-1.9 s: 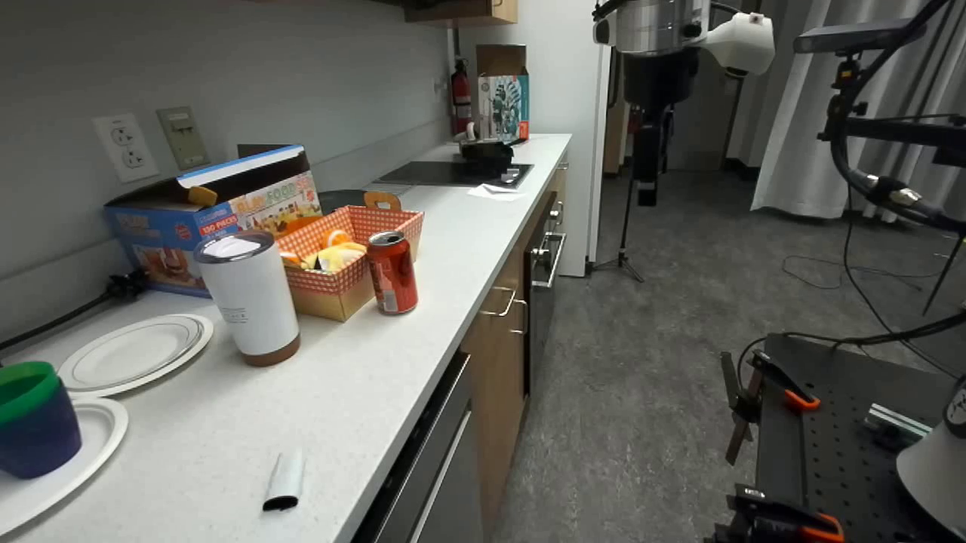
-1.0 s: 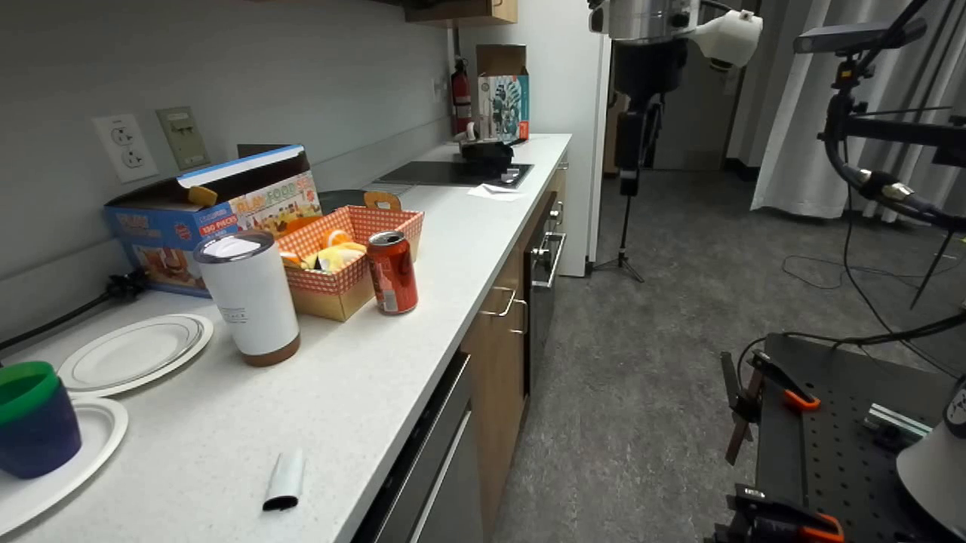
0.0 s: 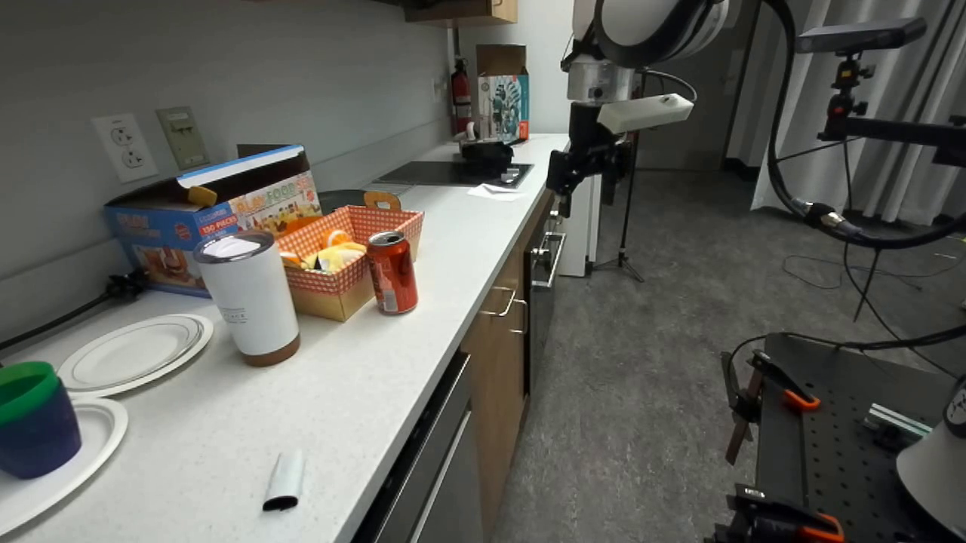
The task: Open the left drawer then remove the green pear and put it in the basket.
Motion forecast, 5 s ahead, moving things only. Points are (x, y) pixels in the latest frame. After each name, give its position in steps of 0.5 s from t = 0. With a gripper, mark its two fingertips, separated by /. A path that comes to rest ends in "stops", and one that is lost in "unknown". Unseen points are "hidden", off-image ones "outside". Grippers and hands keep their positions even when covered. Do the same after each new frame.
wooden drawer with white interior: (495, 305) (495, 305) (495, 305) (495, 305) (495, 305) (495, 305) (495, 305) (495, 305) (495, 305) (502, 308) (518, 316)
gripper: (605, 203)/(566, 214) (605, 203)/(565, 215) (600, 241)/(559, 245) (574, 269)/(534, 265) (568, 270)/(528, 264) (560, 279)/(522, 268) (560, 302)/(522, 291) (543, 308)/(507, 294) (543, 319)/(508, 304) (558, 320)/(523, 305) (604, 327)/(567, 311)

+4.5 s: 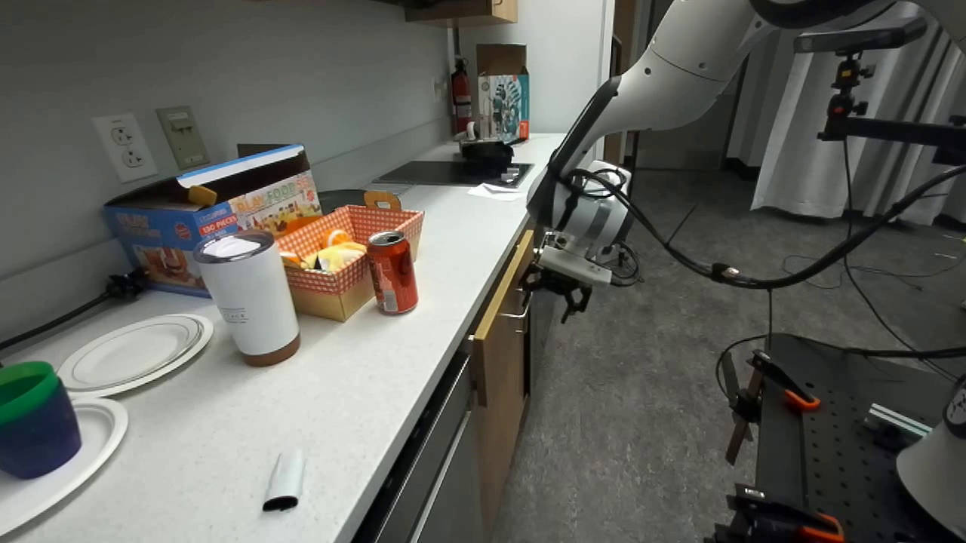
wooden drawer with white interior: (503, 308) (519, 316) (540, 323) (547, 326) stops
green pear: hidden (503, 312) (538, 317) (547, 318) stops
gripper: (561, 320)/(525, 306) (608, 328)/(570, 311) (657, 307)/(621, 283) (670, 275)/(633, 252) (639, 240)/(601, 228) (621, 213)/(584, 210) (610, 188)/(575, 186) (612, 191)/(576, 189) (599, 224)/(565, 228) (585, 249)/(556, 260) (580, 252)/(551, 264)

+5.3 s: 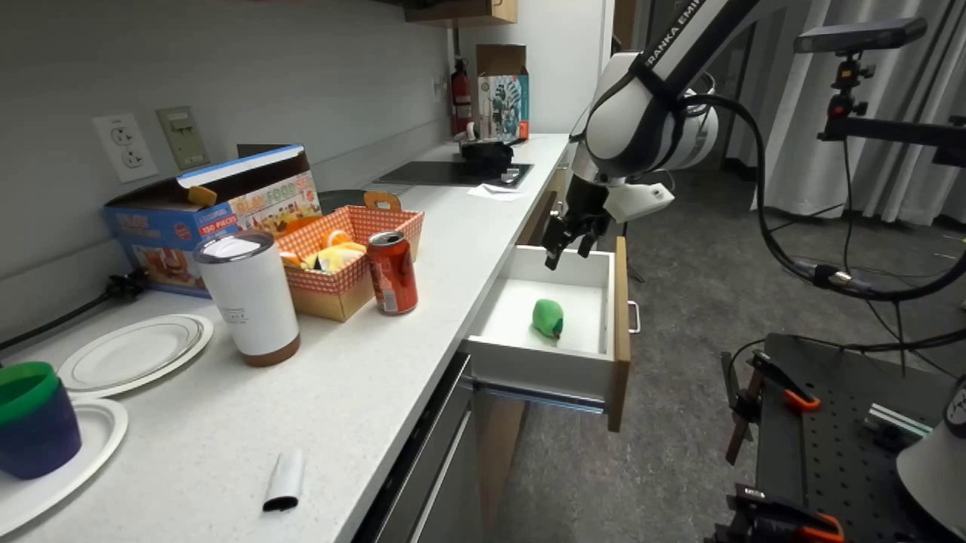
green pear: (548, 318) (548, 318) (547, 312) (547, 305) (546, 299) (546, 242) (487, 207) (415, 182) (382, 186) (363, 232) (371, 239)
gripper: (580, 254)/(551, 266) (577, 276)/(548, 290) (566, 288)/(538, 301) (562, 307)/(537, 320) (550, 296)/(540, 301) (549, 242)/(543, 246) (492, 203)/(485, 206) (412, 174)/(404, 175) (381, 180)/(370, 181) (390, 184)/(357, 186) (403, 189)/(365, 193)

